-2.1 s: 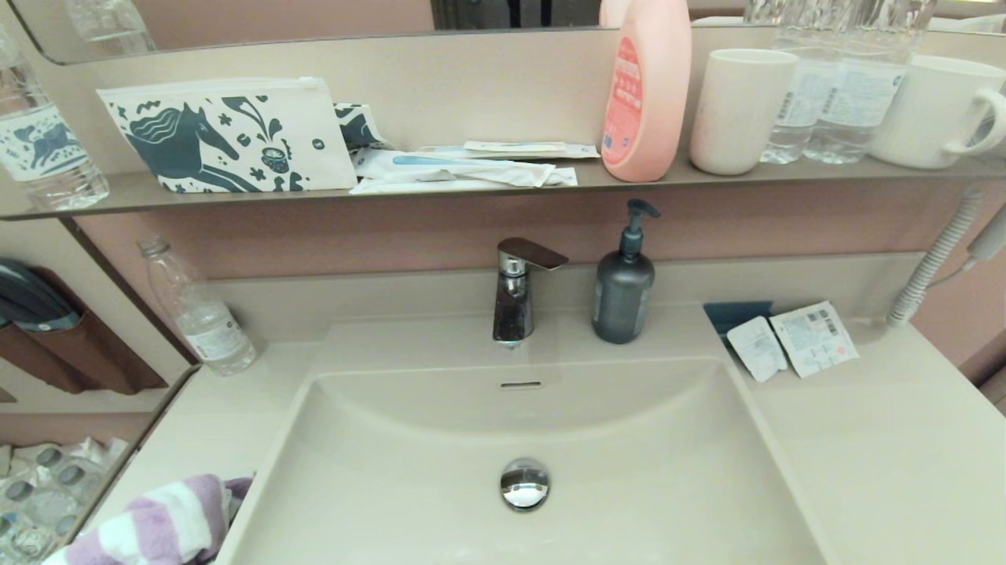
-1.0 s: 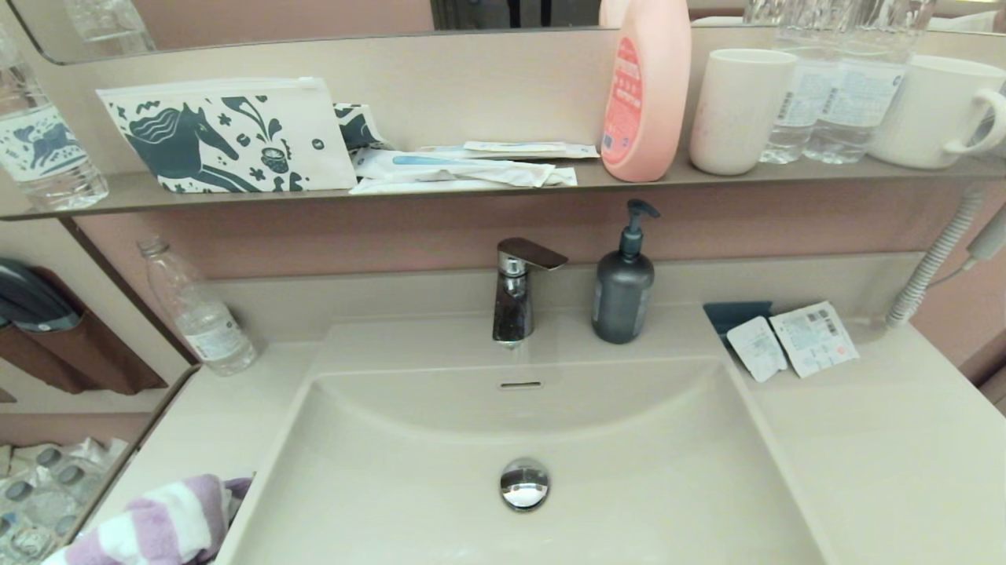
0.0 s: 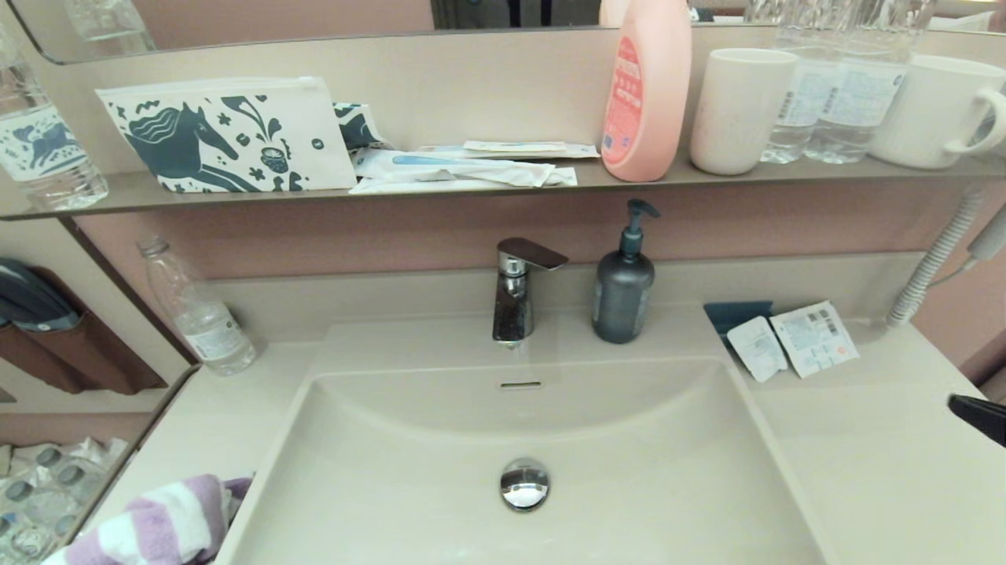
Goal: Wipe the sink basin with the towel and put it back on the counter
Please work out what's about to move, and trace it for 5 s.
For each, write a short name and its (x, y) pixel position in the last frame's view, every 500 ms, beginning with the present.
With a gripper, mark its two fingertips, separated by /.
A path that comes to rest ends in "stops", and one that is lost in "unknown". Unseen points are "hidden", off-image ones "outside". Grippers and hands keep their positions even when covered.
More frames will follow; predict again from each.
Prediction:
robot's right gripper: (950, 399)/(952, 399) (738, 341)/(739, 341) (645, 310)/(647, 310) (604, 281)/(605, 280) (573, 274)/(574, 273) (556, 250)/(557, 250) (551, 234)/(552, 234) (569, 269)/(570, 269) (557, 244)/(559, 244) (538, 216)/(539, 216) (538, 211)/(539, 210)

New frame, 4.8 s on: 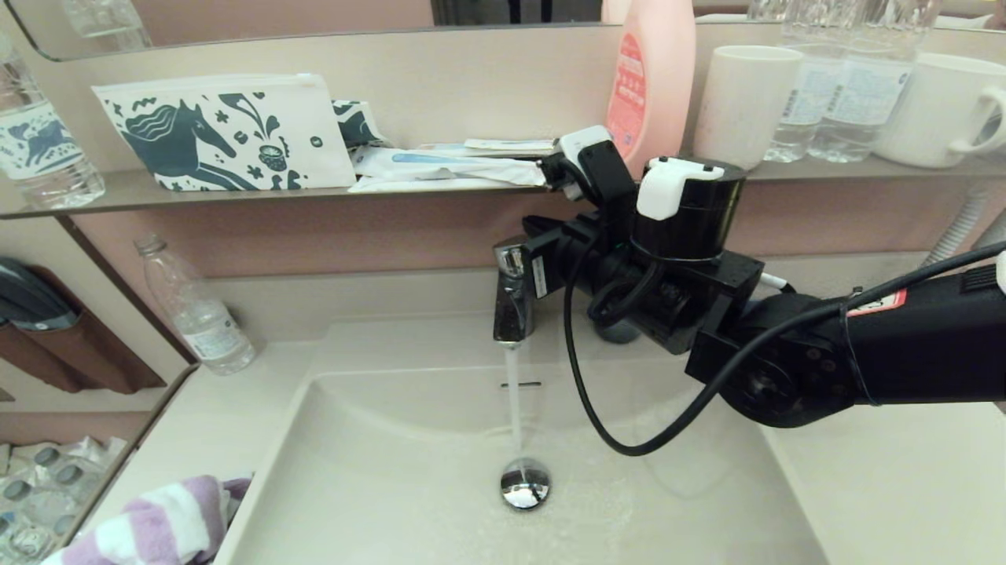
robot's right gripper: (534, 217)/(535, 216) (537, 224)/(539, 223) (551, 250)/(552, 249) (568, 241)/(569, 241) (641, 241)/(642, 241) (924, 240)/(926, 240) outside outside outside outside outside

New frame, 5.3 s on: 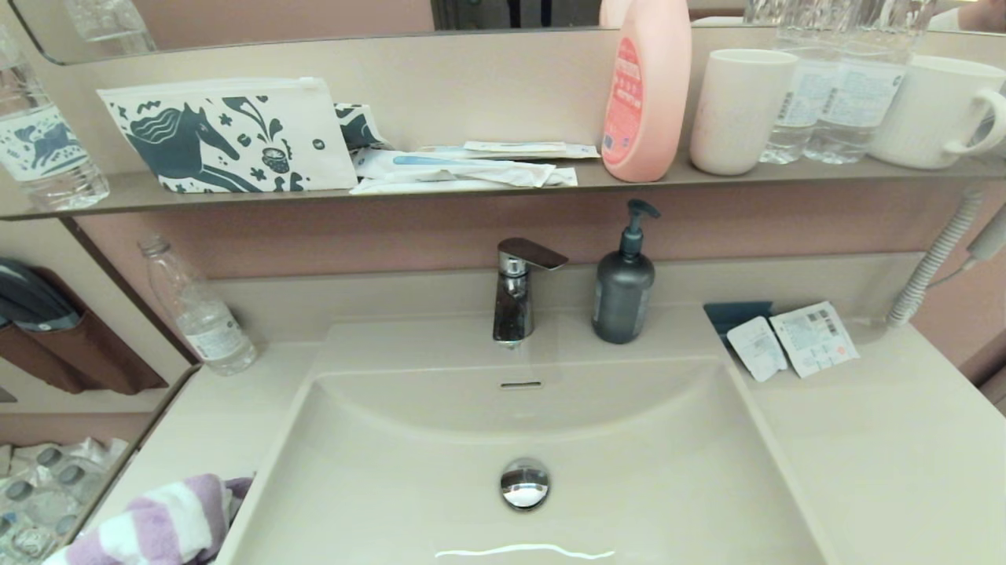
robot's left gripper: outside outside outside outside outside outside outside (101, 559)/(104, 559) (78, 486)/(147, 488) (42, 517)/(142, 514) (59, 553)/(157, 545)

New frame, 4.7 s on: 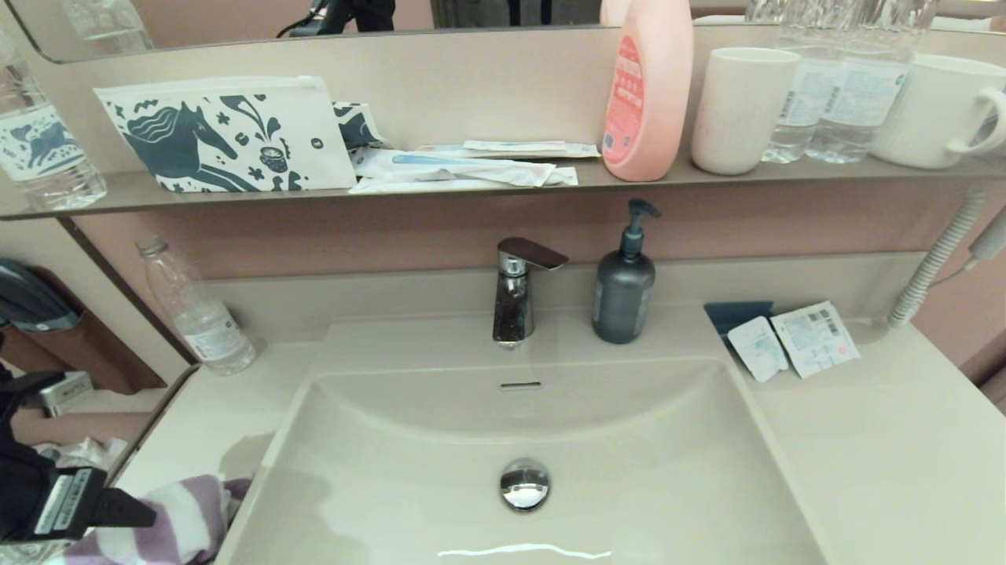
purple and white striped towel: (154, 530) (154, 531) (160, 532) (163, 528) (165, 496) (228, 448) (282, 408) (333, 419) (434, 476) hidden hidden
robot's left gripper: (44, 533)/(145, 529) outside/(174, 552) outside (149, 563)/(151, 563) (142, 503)/(145, 502) (193, 411)/(196, 408) (237, 340)/(240, 337) (291, 352)/(294, 350) (421, 407)/(424, 406) (541, 468)/(544, 467) (668, 505)/(671, 505)

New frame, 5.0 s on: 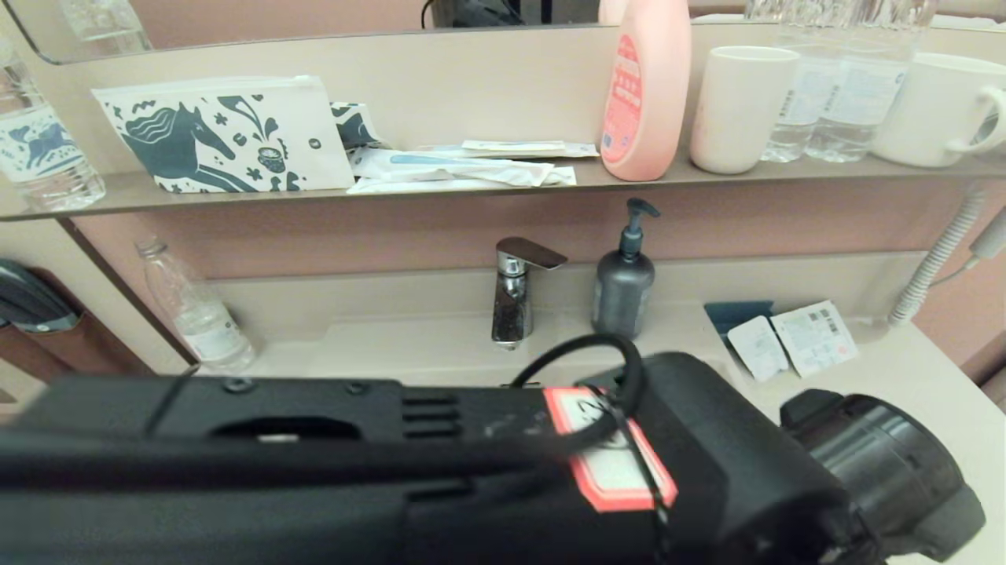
purple and white striped towel: hidden hidden hidden hidden hidden hidden (475, 534) (470, 511) (464, 481) (490, 484) (507, 471)
robot's left gripper: (668, 505)/(671, 505) (701, 543)/(705, 543) (695, 539)/(698, 539) (635, 529)/(637, 529) (588, 546)/(590, 546) (527, 551)/(529, 552) (464, 543)/(466, 543) (433, 476)/(435, 477) (453, 441)/(455, 442) (502, 447)/(504, 448) (543, 448)/(545, 448)

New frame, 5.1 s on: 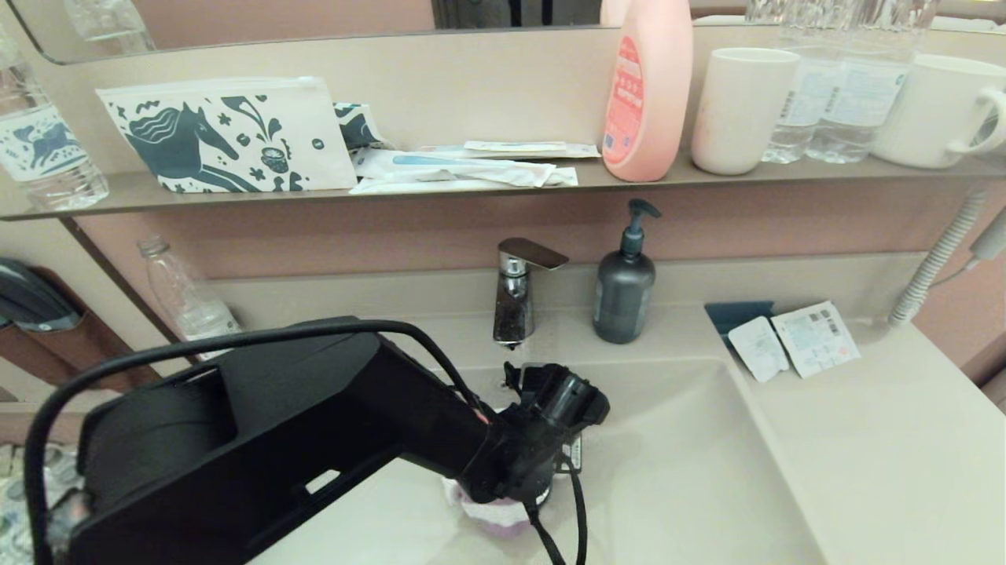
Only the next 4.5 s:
purple and white striped towel: (509, 469) (548, 471) (578, 494) (554, 524) (511, 543) (459, 529) (446, 497) (479, 477) (513, 461) (531, 464)
robot's left gripper: (548, 446)/(550, 447) (585, 442)/(587, 442) (617, 462)/(619, 462) (601, 513)/(604, 514) (549, 547)/(551, 548) (451, 507)/(453, 507) (450, 455)/(452, 455) (499, 438)/(501, 438) (539, 433)/(541, 433) (574, 456)/(577, 456)

